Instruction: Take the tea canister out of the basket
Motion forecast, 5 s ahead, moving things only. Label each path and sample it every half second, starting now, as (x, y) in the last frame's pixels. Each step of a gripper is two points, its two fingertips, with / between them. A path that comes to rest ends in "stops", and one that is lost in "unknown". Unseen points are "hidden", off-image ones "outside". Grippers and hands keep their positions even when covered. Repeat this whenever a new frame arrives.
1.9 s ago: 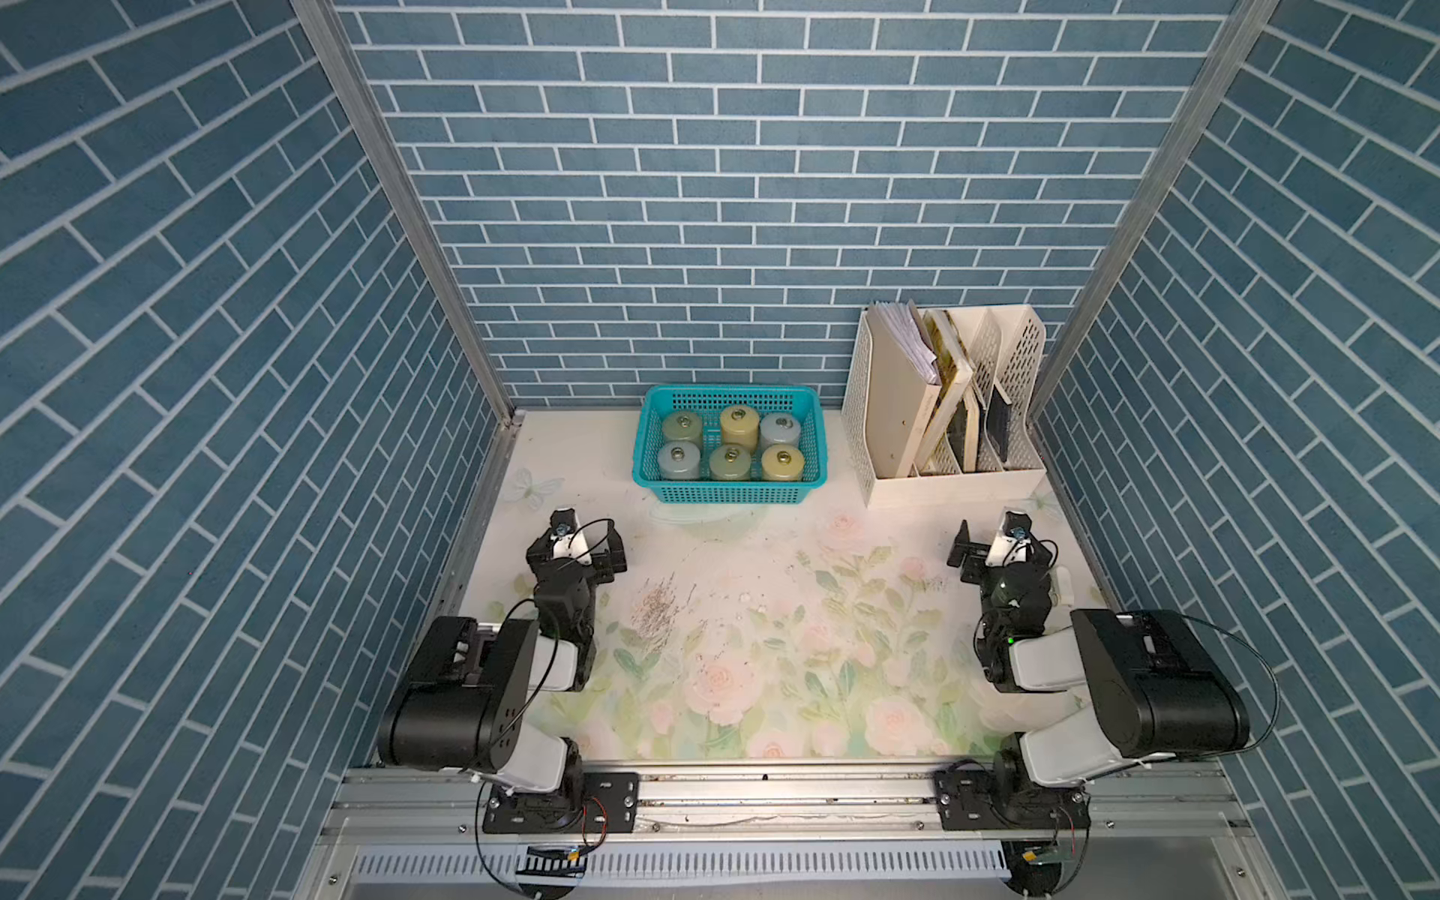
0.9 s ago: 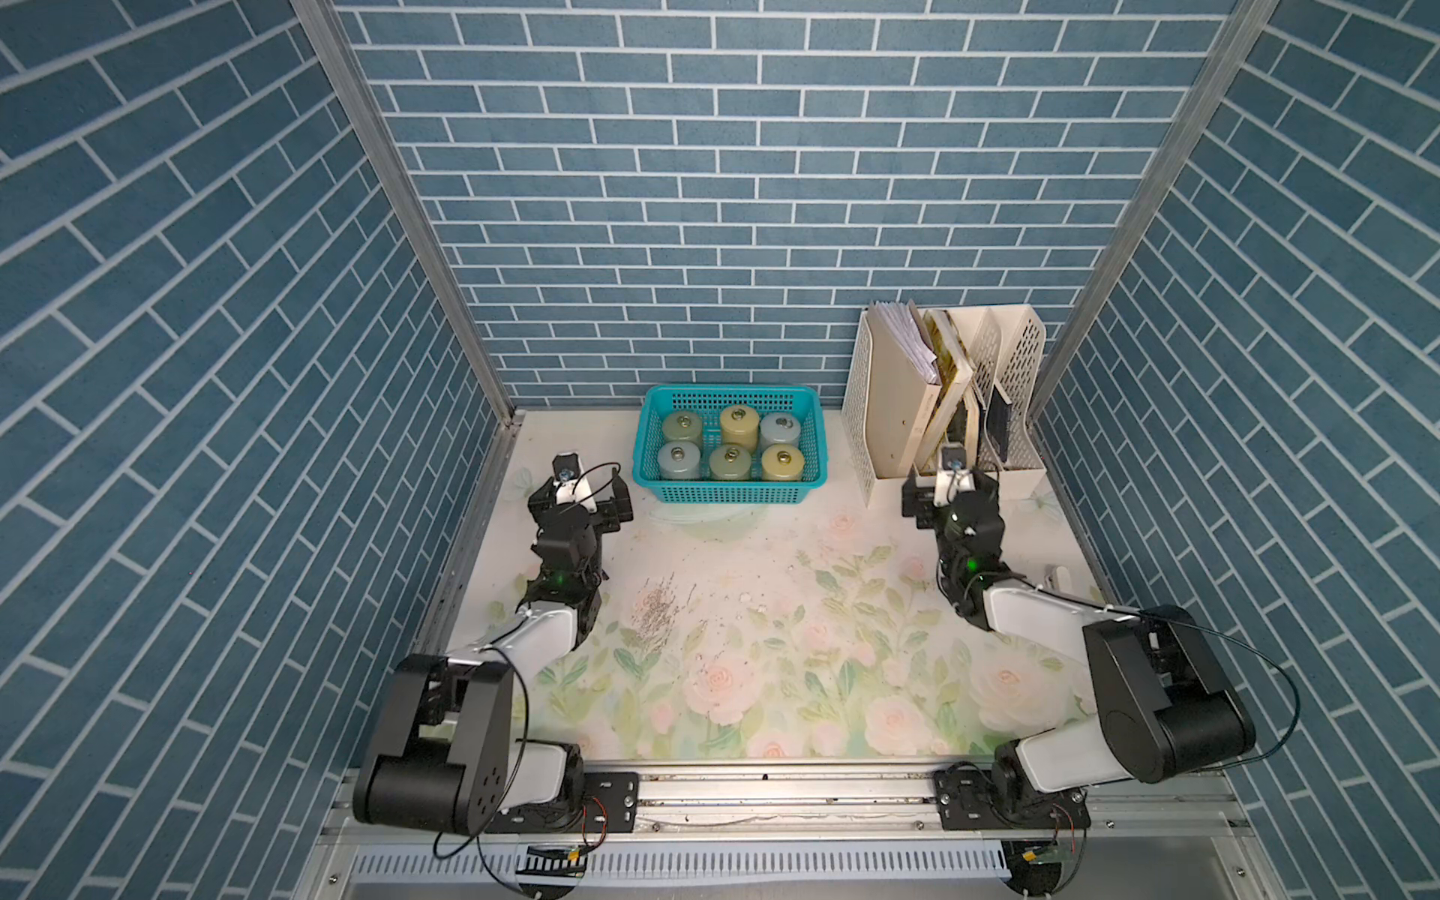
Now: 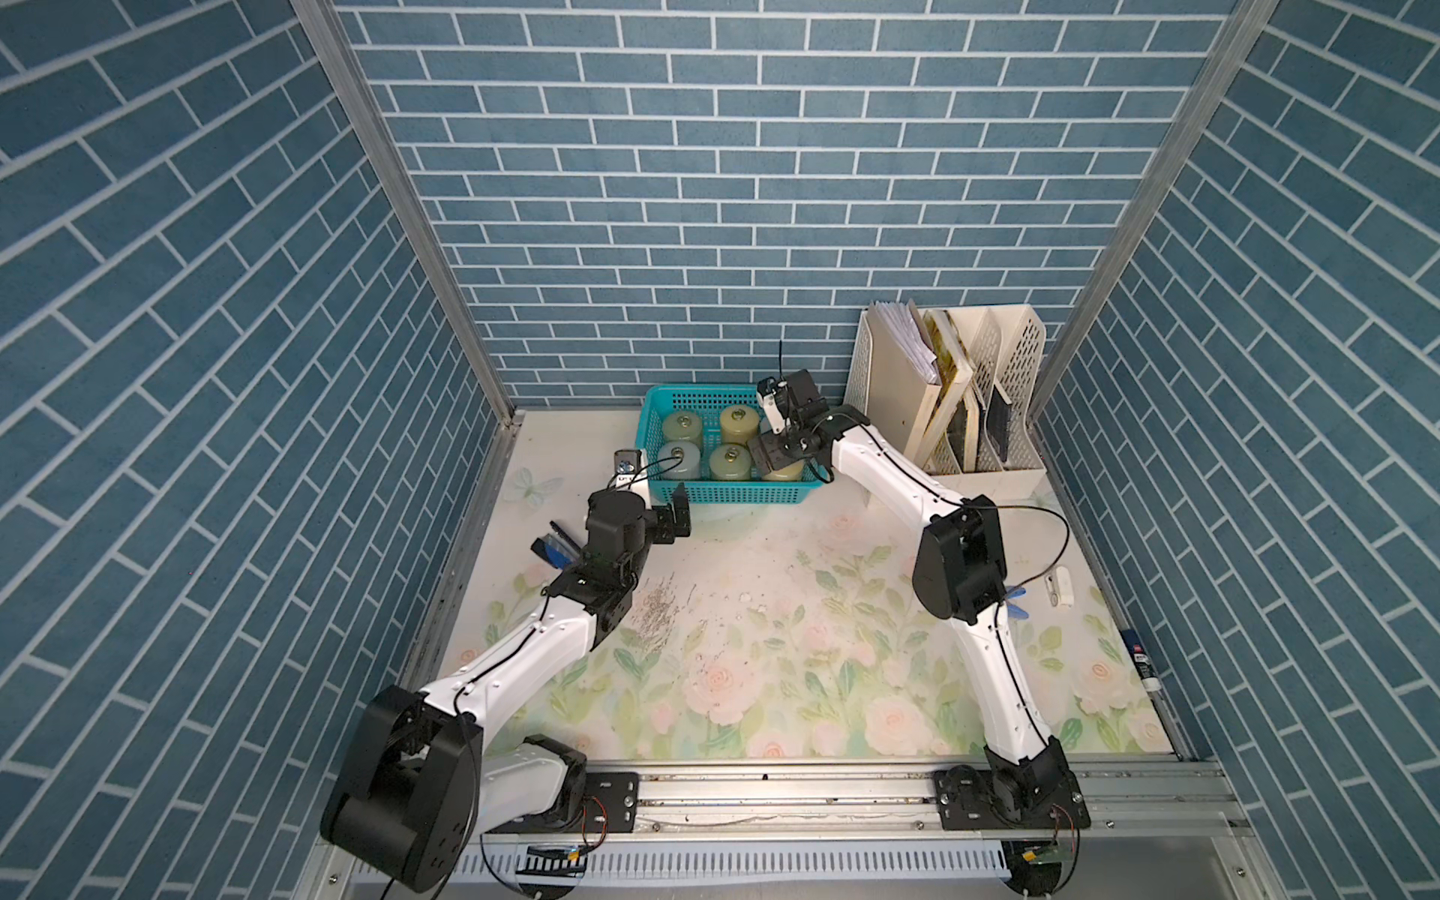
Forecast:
yellow tea canister: (783, 466) (783, 466) (783, 466) (785, 465) (796, 456) (832, 466) (907, 553) (918, 556) stops
robot's left gripper: (624, 486)/(682, 487) (633, 485)/(690, 488) (636, 481)/(693, 484) (640, 474)/(697, 477) (646, 464)/(704, 469) (698, 470)/(752, 489) (777, 517)/(822, 549) (810, 522)/(852, 556) (813, 524)/(855, 559) (819, 518)/(861, 554) (806, 486)/(851, 516)
robot's right gripper: (754, 456)/(798, 436) (759, 470)/(802, 452) (757, 469)/(799, 453) (761, 467)/(798, 453) (768, 450)/(807, 435) (817, 475)/(862, 457) (888, 543)/(936, 538) (904, 539)/(951, 539) (903, 545)/(950, 546) (898, 543)/(951, 545) (896, 511)/(952, 512)

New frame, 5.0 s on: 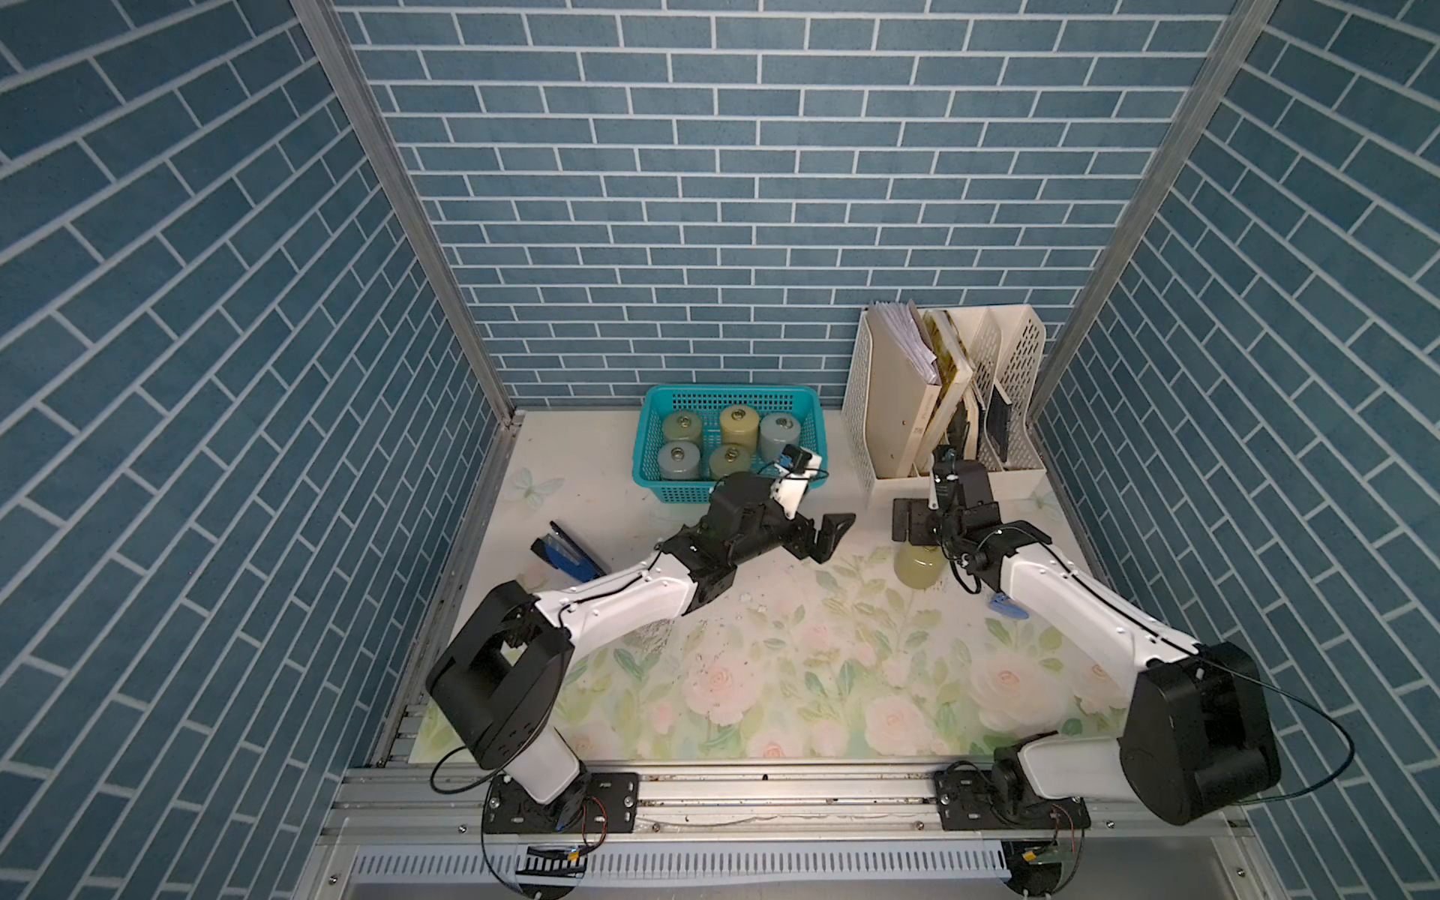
blue-grey tea canister: (778, 439) (778, 439) (778, 439) (778, 439) (778, 439) (778, 439) (778, 443) (782, 453) (779, 454) (781, 457) (798, 475)
robot's left gripper: (806, 486)/(851, 516) (682, 436)/(736, 443) (678, 451)/(729, 454) (686, 456)/(736, 458) (692, 464)/(742, 466) (692, 464)/(742, 467) (690, 464)/(740, 466) (689, 467)/(739, 469) (686, 466)/(737, 469) (689, 461)/(740, 465) (705, 437)/(755, 451)
robot's right gripper: (896, 511)/(952, 512) (798, 440)/(849, 433) (758, 411)/(801, 398) (763, 426)/(802, 407) (757, 436)/(795, 414) (759, 436)/(796, 412) (759, 444)/(788, 420) (762, 459)/(793, 433) (758, 457)/(789, 433) (759, 456)/(790, 434) (757, 419)/(792, 396)

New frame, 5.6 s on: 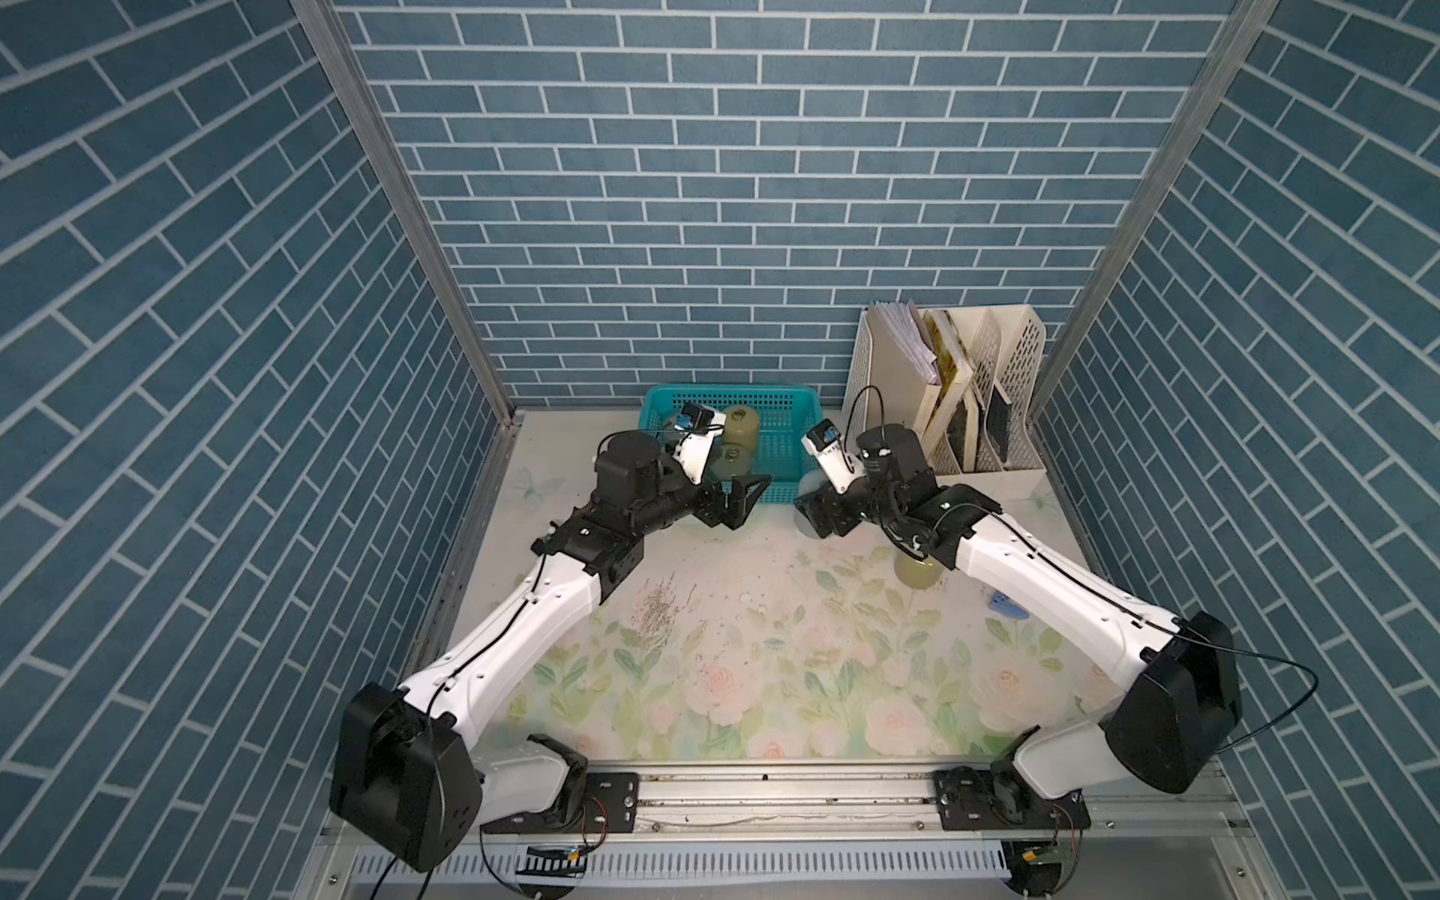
blue-grey tea canister: (819, 497) (840, 560) stops
robot's left gripper: (724, 452)/(769, 480) (762, 500)/(806, 526) (764, 494)/(808, 520) (763, 495)/(807, 519) (761, 492)/(806, 516) (687, 443)/(739, 453) (633, 451)/(686, 451) (645, 469)/(694, 468) stops
robot's right gripper: (798, 502)/(836, 473) (820, 549)/(860, 529) (820, 550)/(861, 533) (821, 550)/(861, 534) (817, 550)/(863, 532) (797, 479)/(847, 459) (729, 436)/(773, 419) (711, 456)/(752, 438) (706, 468)/(746, 449) (714, 466)/(754, 450) (725, 464)/(765, 450)

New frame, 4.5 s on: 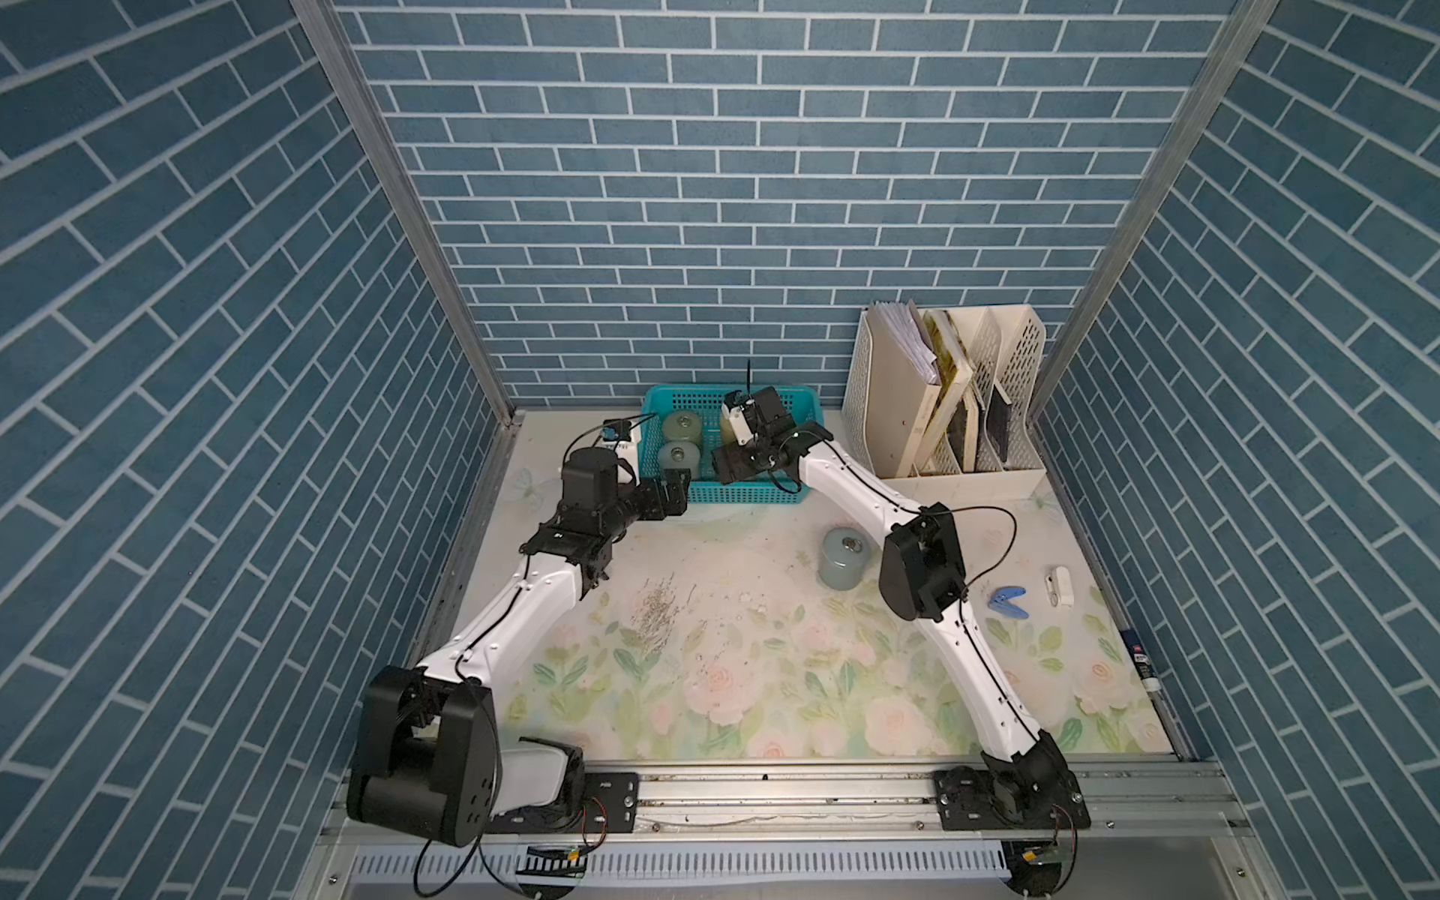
green tea canister: (734, 466) (745, 461) (747, 461) (745, 439) (732, 508) (758, 553) stops
robot's left gripper: (638, 475)/(689, 473) (638, 475)/(689, 473) (639, 473)/(690, 472) (648, 458)/(697, 464) (647, 455)/(696, 464) (675, 486)/(722, 494) (675, 495)/(722, 502) (675, 497)/(723, 504) (675, 496)/(723, 503) (657, 426)/(708, 426) (663, 433)/(713, 431)
robot's right gripper: (715, 466)/(755, 450) (725, 463)/(765, 450) (727, 462)/(763, 449) (723, 430)/(761, 414) (711, 488)/(744, 456) (751, 577)/(786, 550) (739, 558)/(776, 534) (738, 560)/(775, 537) (731, 554)/(775, 528) (729, 441)/(777, 423) (718, 425)/(761, 412)

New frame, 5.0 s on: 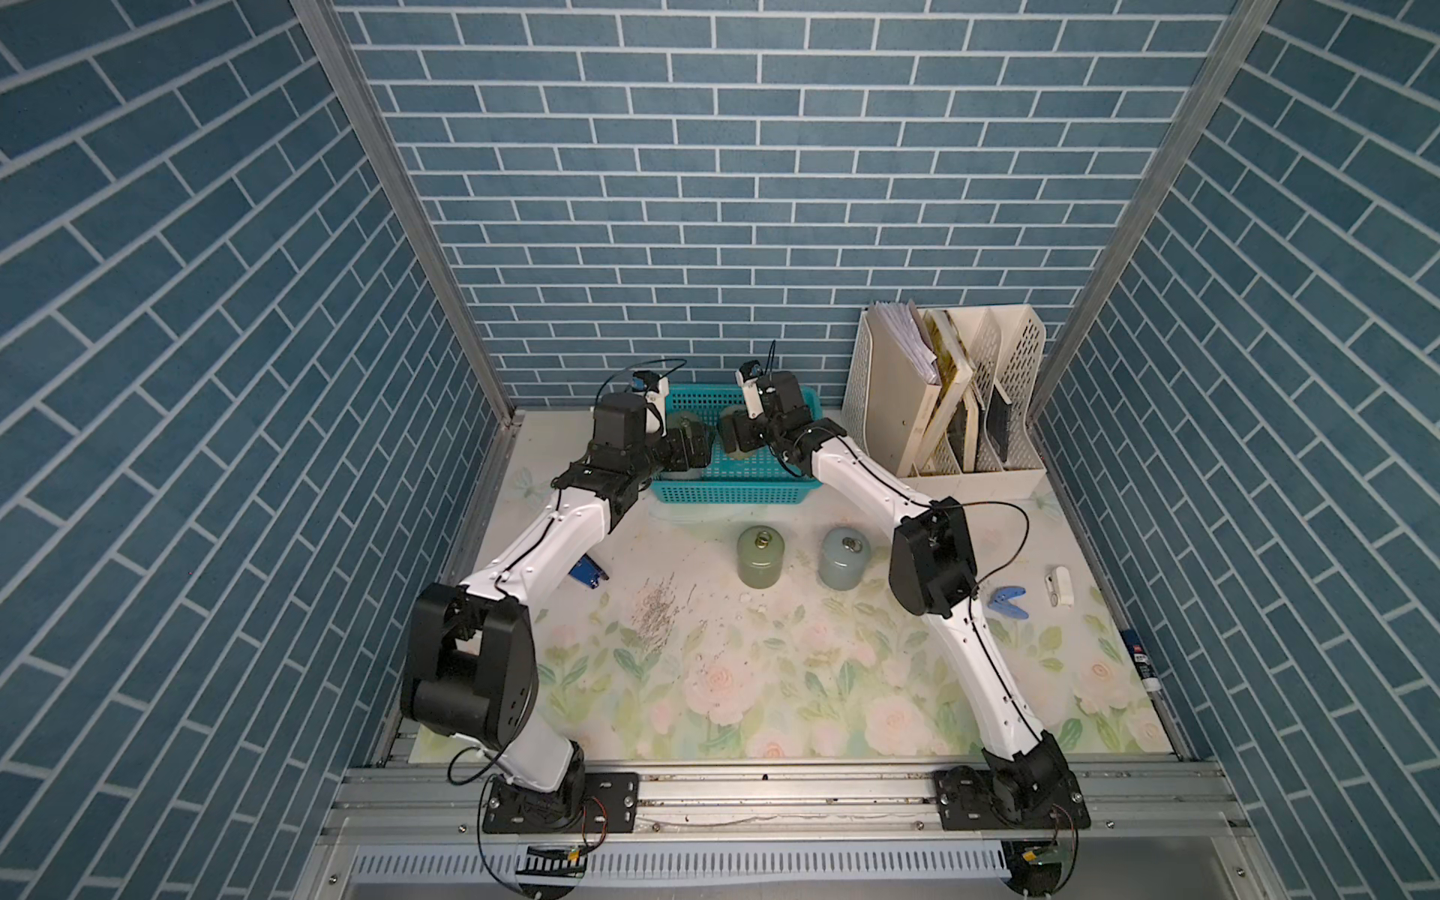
yellow tea canister: (738, 430) (738, 430) (738, 430) (738, 430) (740, 433) (743, 438) (747, 448) (747, 448) (745, 447) (746, 445) (797, 491)
robot's left gripper: (663, 433)/(713, 431) (668, 455)/(717, 453) (669, 453)/(718, 453) (669, 452)/(718, 453) (669, 452)/(718, 453) (667, 449)/(717, 451) (665, 447)/(715, 449) (665, 447)/(715, 449) (660, 446)/(712, 449) (660, 430)/(713, 437) (706, 461)/(753, 487)
robot's right gripper: (718, 425)/(761, 412) (719, 430)/(762, 417) (722, 433)/(763, 422) (717, 425)/(757, 413) (718, 425)/(753, 414) (722, 435)/(758, 424) (720, 431)/(760, 418) (723, 439)/(764, 425) (724, 441)/(760, 428) (718, 425)/(756, 407) (769, 503)/(810, 471)

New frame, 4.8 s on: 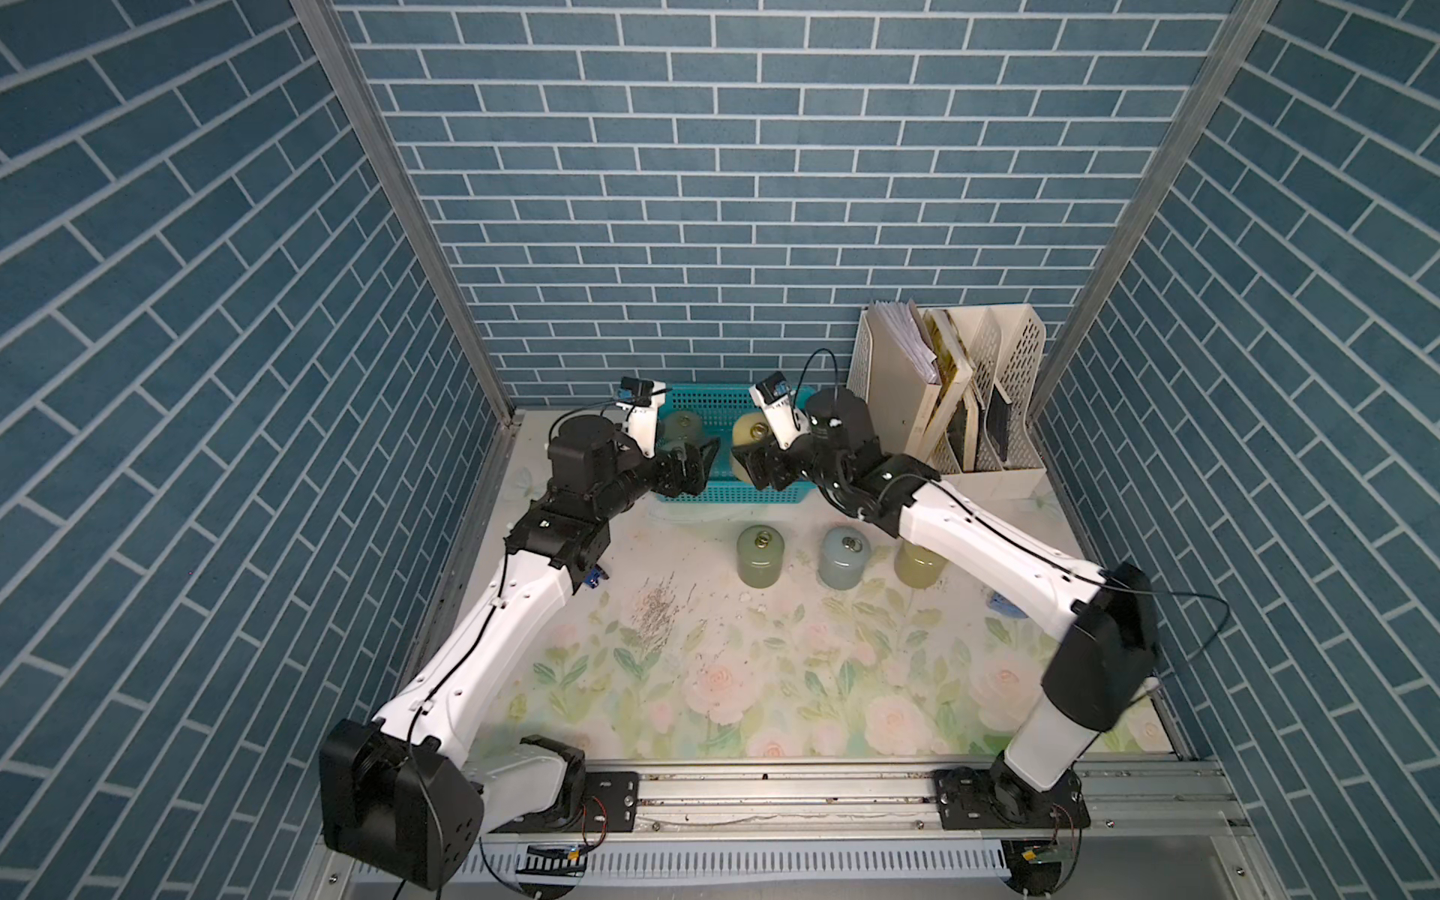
yellow tea canister: (754, 445) (884, 580) (924, 613) (948, 629) (950, 628) hidden hidden (950, 628) stops
robot's left gripper: (667, 429)/(720, 443) (755, 501)/(795, 539) (802, 520)/(837, 558) (817, 522)/(851, 563) (816, 520)/(851, 561) (808, 503)/(847, 541) (768, 462)/(813, 493) (626, 432)/(679, 429) (589, 445)/(641, 431) (600, 463)/(649, 448) (598, 461)/(648, 447)
robot's right gripper: (736, 450)/(777, 422) (859, 580)/(908, 559) (909, 615)/(963, 619) (929, 618)/(981, 632) (926, 615)/(979, 629) (915, 605)/(977, 621) (911, 581)/(975, 597) (758, 481)/(815, 470) (658, 444)/(706, 431) (659, 464)/(704, 452) (659, 460)/(702, 449)

